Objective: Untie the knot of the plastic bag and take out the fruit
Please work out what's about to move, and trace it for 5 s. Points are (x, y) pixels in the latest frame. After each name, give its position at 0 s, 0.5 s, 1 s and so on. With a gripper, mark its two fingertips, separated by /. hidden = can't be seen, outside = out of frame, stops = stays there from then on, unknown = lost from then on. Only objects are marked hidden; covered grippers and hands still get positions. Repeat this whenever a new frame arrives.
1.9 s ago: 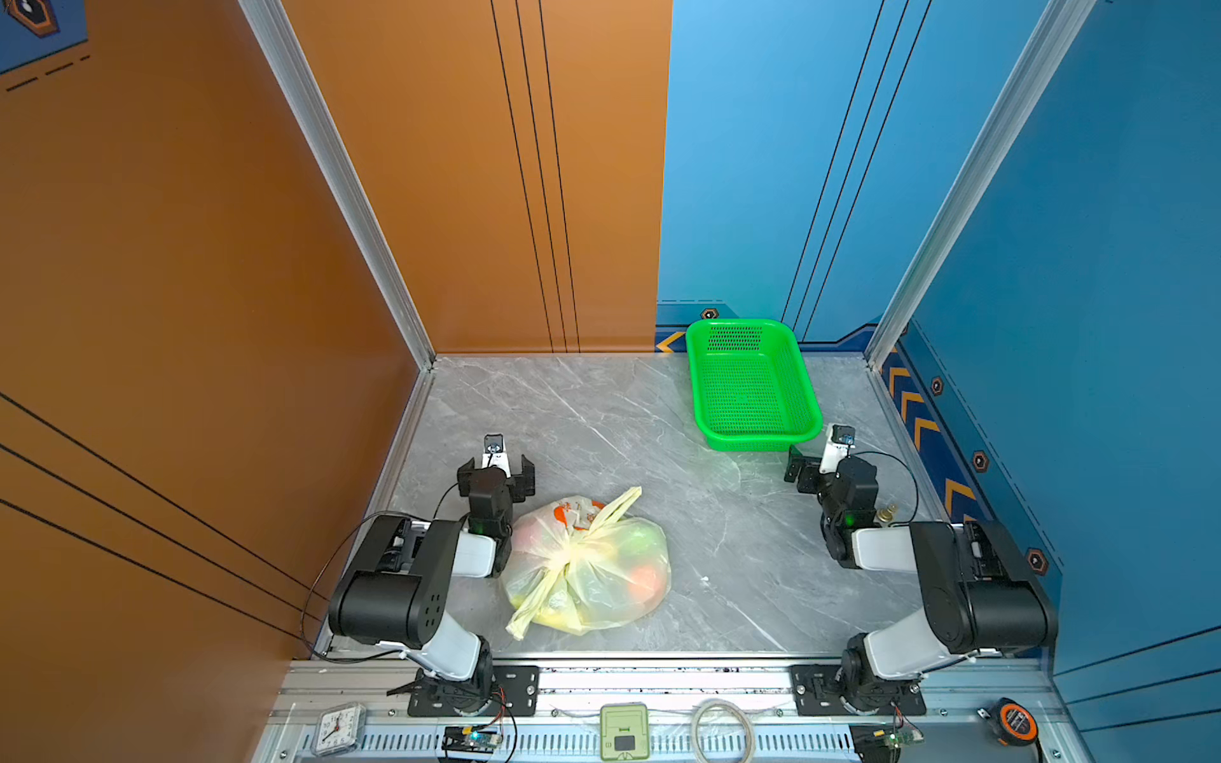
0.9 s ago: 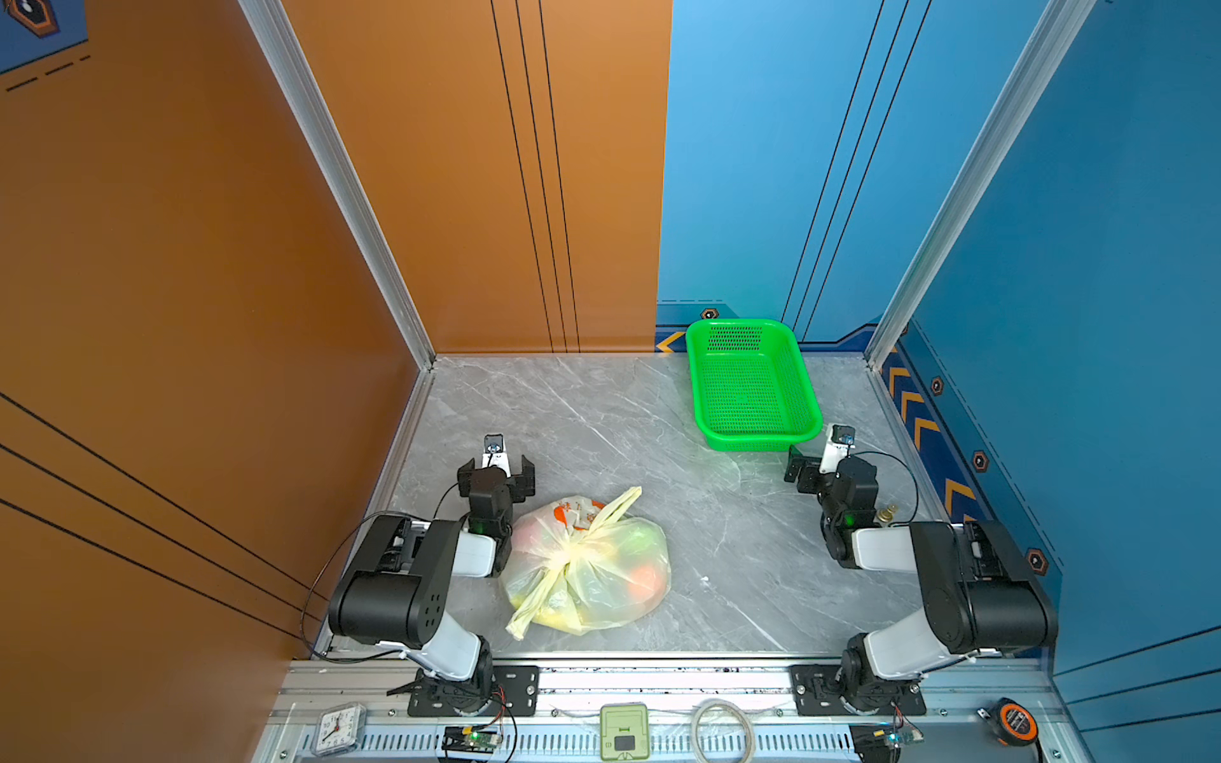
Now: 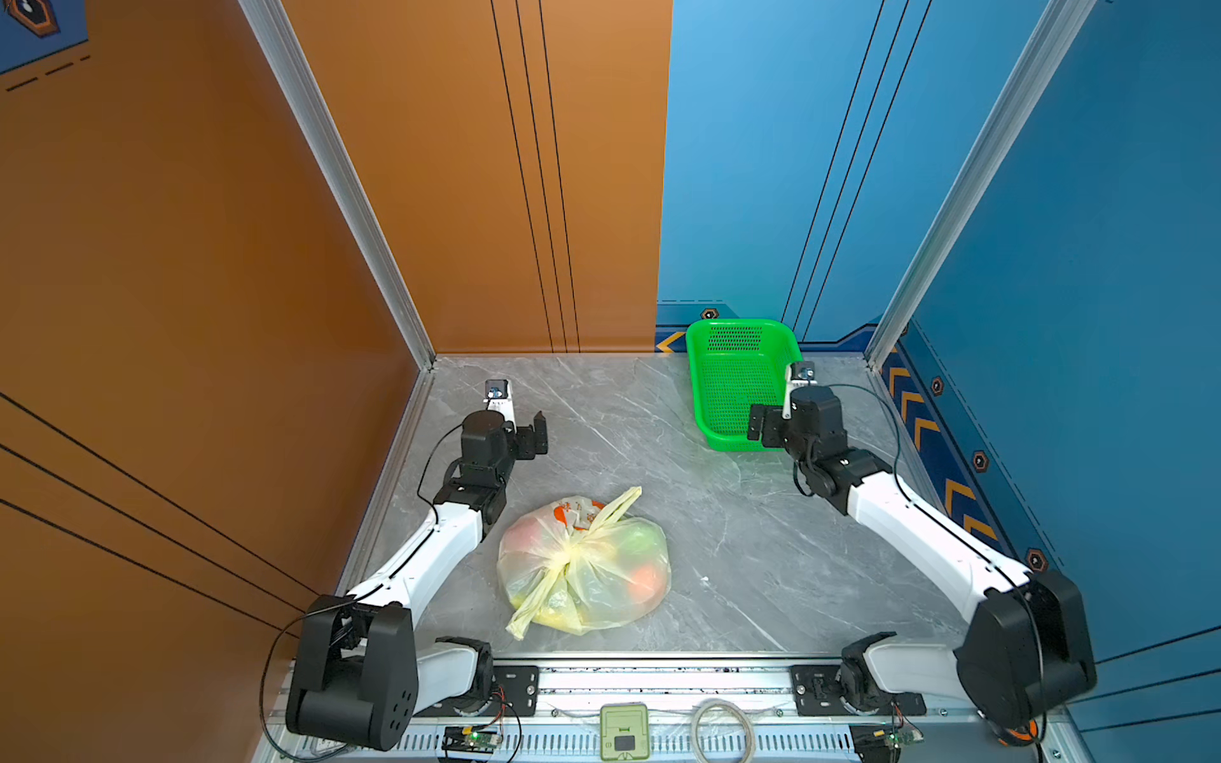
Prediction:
green plastic basket: (752, 383) (752, 383) (759, 385) (797, 393) (829, 400) (840, 403) stops
yellowish plastic bag of fruit: (584, 563) (584, 563) (584, 563) (584, 563) (584, 563) (584, 563) (584, 563) (584, 563) (584, 563) (586, 563) (625, 534)
robot's left gripper: (492, 414)/(541, 415) (543, 435)/(587, 436) (549, 440)/(592, 441) (555, 435)/(598, 436) (559, 430)/(601, 431) (552, 440)/(596, 441) (497, 467)/(543, 455) (483, 482)/(528, 466) stops
robot's right gripper: (753, 407)/(804, 409) (681, 394)/(723, 390) (697, 413)/(708, 412) (736, 425)/(744, 425) (785, 437)/(792, 436) (773, 436)/(806, 433) (683, 465)/(722, 444) (592, 553)/(620, 515) (567, 567)/(591, 525) (581, 548)/(581, 547) (638, 500)/(639, 499)

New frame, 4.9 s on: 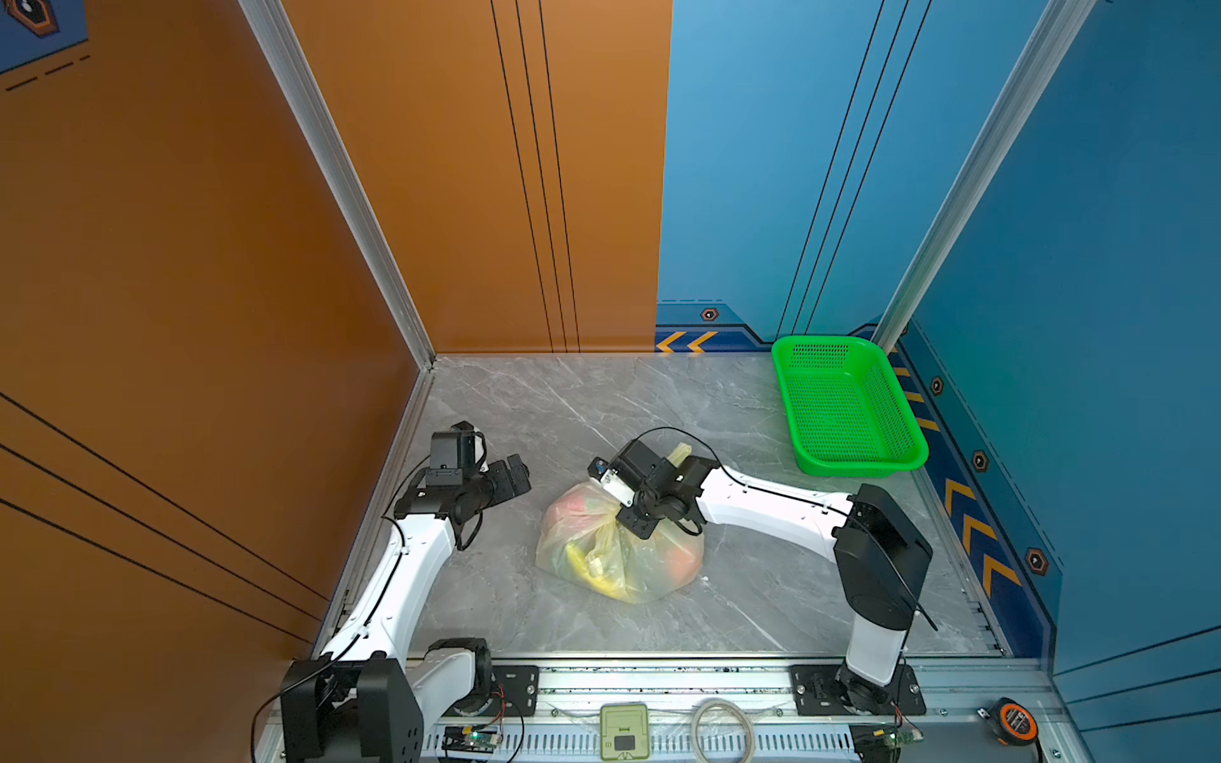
yellowish plastic bag of fruit: (622, 538) (638, 519) (647, 509) (647, 509) (647, 509) (647, 509) (647, 507) (647, 503) (657, 502) (670, 502) (670, 502)
robot's left gripper: (483, 489)/(527, 471) (527, 466)/(571, 459) (598, 454)/(637, 470) (614, 468)/(640, 493) (615, 469)/(632, 488) (625, 471)/(634, 480) (630, 471)/(630, 472) (619, 469)/(620, 470) (595, 465)/(595, 465) (600, 463)/(601, 463) (606, 459)/(606, 459)
robot's right gripper: (628, 511)/(629, 510) (652, 480)/(656, 474) (672, 474)/(701, 450) (688, 493)/(721, 474) (683, 490)/(715, 472) (667, 496)/(699, 479) (663, 490)/(683, 479) (675, 479)/(676, 479) (736, 480)/(736, 480) (746, 485)/(770, 485) (699, 456)/(735, 442)

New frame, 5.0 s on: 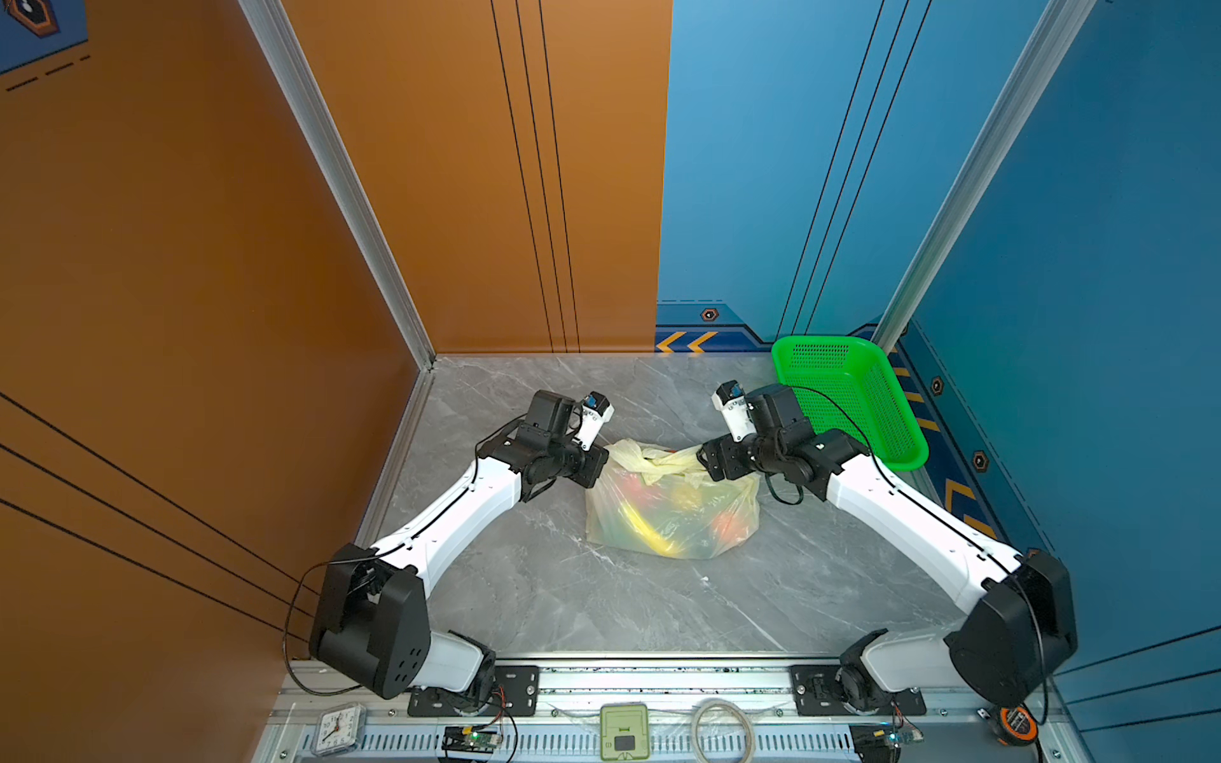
robot's left gripper: (606, 459)/(606, 459) (602, 458)/(603, 459) (590, 468)/(591, 469) (578, 426)/(619, 446) (624, 421)/(663, 447) (632, 431)/(668, 458) (617, 436)/(624, 441) (625, 434)/(626, 434) (634, 438)/(635, 439) (637, 427)/(637, 428) (641, 424)/(642, 424)
robot's right gripper: (699, 456)/(735, 442) (705, 451)/(709, 449) (763, 462)/(764, 462) (755, 459)/(756, 459) (747, 447)/(748, 447) (749, 446)/(750, 446) (750, 447)/(751, 447) (735, 471)/(772, 460) (685, 435)/(724, 411) (664, 422)/(697, 396) (659, 437)/(682, 416)

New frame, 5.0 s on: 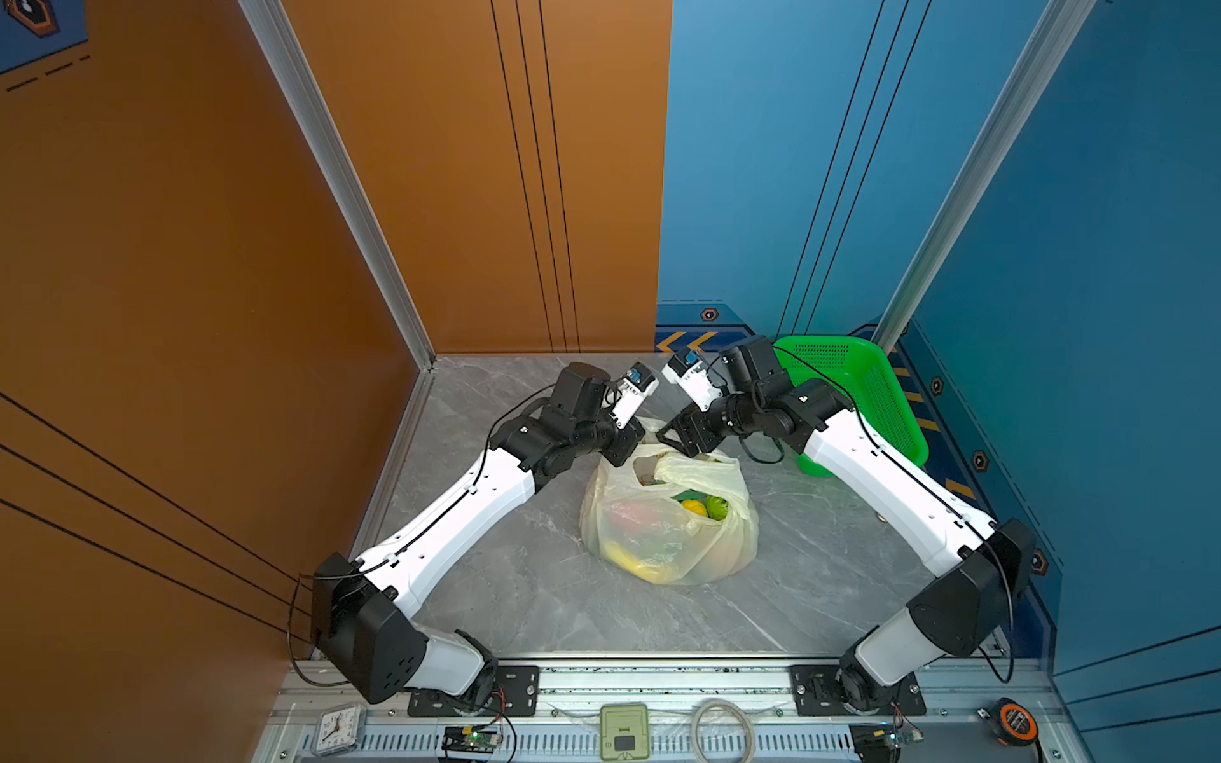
robot's left gripper: (641, 424)/(642, 424) (632, 421)/(647, 434) (606, 433)/(634, 451) (560, 449)/(577, 458) (569, 461)/(570, 461) (580, 468)/(581, 468) (585, 469)/(586, 469) (585, 468)/(586, 469) (595, 480)/(596, 480) stops
robot's right gripper: (659, 437)/(682, 416) (663, 435)/(664, 434) (672, 437)/(673, 437) (679, 440)/(680, 439) (679, 439)/(691, 432) (659, 467)/(696, 444) (652, 495)/(687, 458) (678, 465)/(679, 464) (665, 489)/(696, 454) (660, 512)/(685, 464) (679, 497)/(685, 459)

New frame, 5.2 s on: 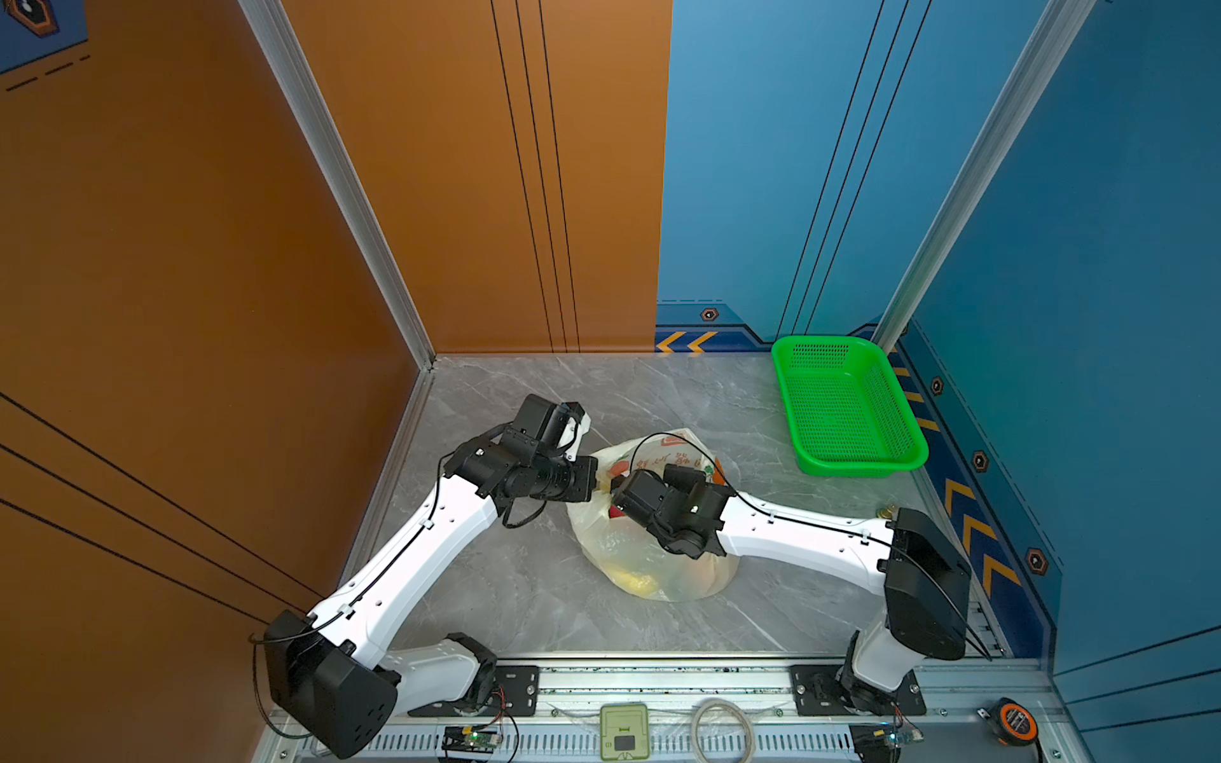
yellowish plastic bag of fruit: (656, 515) (659, 512) (681, 522) (685, 524) (684, 525) (680, 522) (673, 516) (676, 519) (680, 524) stops
robot's right gripper: (684, 476)/(684, 475) (706, 443)/(707, 442) (779, 487)/(784, 488) (777, 479)/(812, 489) (725, 482)/(768, 477) (648, 494)/(684, 486) (662, 453)/(707, 450) (656, 481)/(701, 477) (712, 546)/(760, 540) (672, 535)/(720, 524) (634, 592)/(680, 569)

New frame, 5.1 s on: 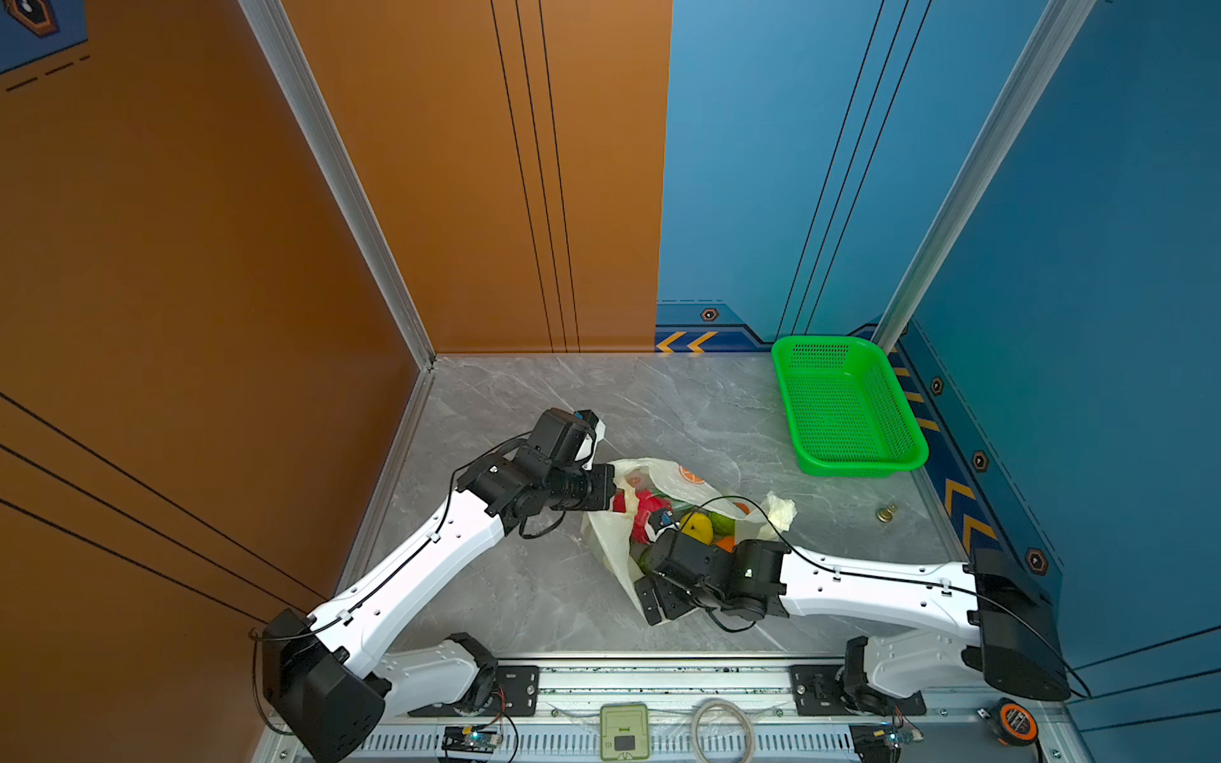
robot's left gripper: (615, 490)/(616, 490) (613, 516)/(614, 517) (620, 531)/(621, 531) (618, 525)/(619, 525) (628, 548)/(629, 548) (630, 551)/(631, 551) (631, 550)/(632, 551) (634, 547)/(635, 548) (630, 537)/(631, 538) (638, 515)/(639, 515) (639, 537)/(640, 537)
robot's right gripper: (637, 596)/(683, 574) (638, 517)/(686, 510) (659, 477)/(707, 477) (647, 553)/(697, 537) (708, 602)/(757, 584) (673, 563)/(724, 557) (674, 522)/(719, 530) (675, 513)/(715, 523) (670, 534)/(714, 541) (679, 555)/(728, 549) (662, 538)/(708, 544)

